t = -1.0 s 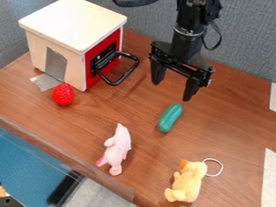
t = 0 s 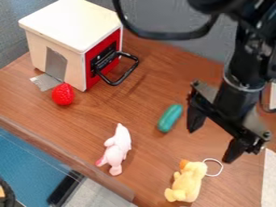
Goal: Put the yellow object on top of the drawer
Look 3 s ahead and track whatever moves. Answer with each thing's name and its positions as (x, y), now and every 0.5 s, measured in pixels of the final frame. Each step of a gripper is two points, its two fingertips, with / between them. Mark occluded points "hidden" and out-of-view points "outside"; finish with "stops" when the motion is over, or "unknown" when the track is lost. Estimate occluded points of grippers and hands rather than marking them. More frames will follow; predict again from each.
yellow plush duck: (187, 181) (187, 181) (186, 167) (183, 130) (154, 91) (117, 51) (81, 10)
black robot gripper: (191, 131)/(226, 162) (177, 169)/(207, 199) (170, 169)/(195, 189) (171, 133)/(183, 145) (143, 95)/(152, 104) (106, 56)/(115, 64) (70, 17)/(78, 24)

